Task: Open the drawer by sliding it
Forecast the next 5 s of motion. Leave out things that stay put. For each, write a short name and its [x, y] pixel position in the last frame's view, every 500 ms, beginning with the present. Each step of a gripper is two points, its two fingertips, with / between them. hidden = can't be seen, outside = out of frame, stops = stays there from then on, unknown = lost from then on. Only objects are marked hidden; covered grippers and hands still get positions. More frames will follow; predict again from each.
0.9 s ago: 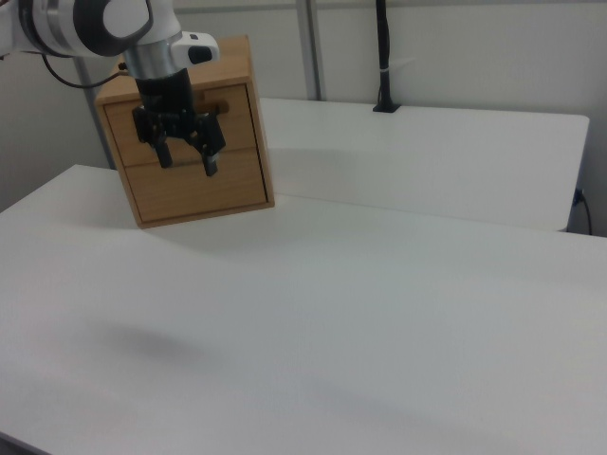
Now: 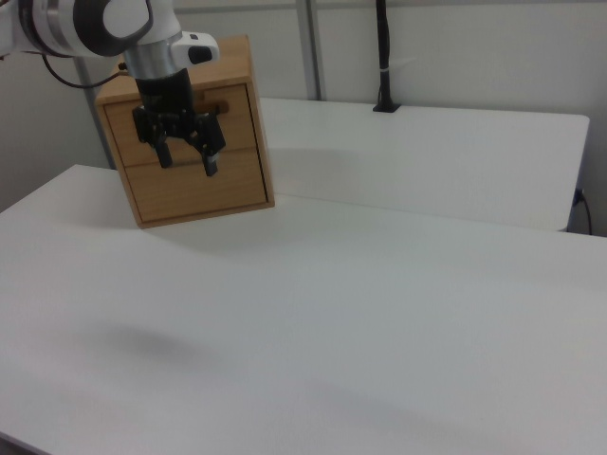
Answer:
wooden drawer with black handle: [181, 119] [181, 119] [181, 119] [181, 119] [181, 119] [181, 120] [181, 121] [181, 123] [180, 125] [178, 134] [177, 143]
robot gripper: [167, 166]/[211, 173] [171, 165]/[211, 175] [175, 148]/[205, 164] [180, 124]/[195, 148] [183, 105]/[186, 135] [178, 106]/[180, 137] [177, 108]/[177, 139] [176, 110]/[175, 141] [174, 112]/[173, 143] [174, 117]/[172, 149] [175, 122]/[174, 157]

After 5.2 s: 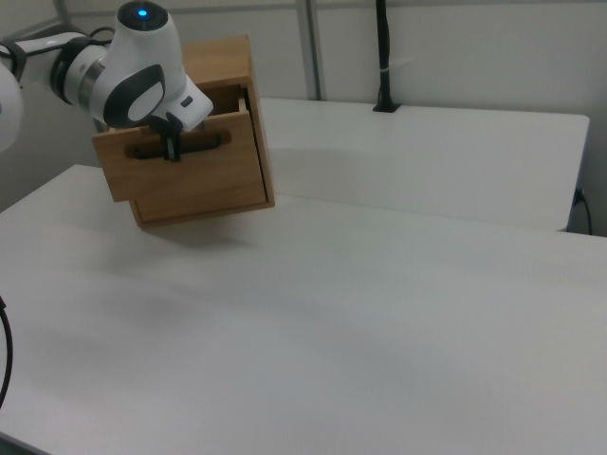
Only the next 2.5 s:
wooden drawer with black handle: [176, 146] [175, 153] [173, 160] stops
robot gripper: [175, 124]/[175, 159] [176, 132]/[175, 170] [179, 142]/[177, 184] [177, 150]/[186, 184] [171, 155]/[198, 177] [165, 161]/[210, 169]

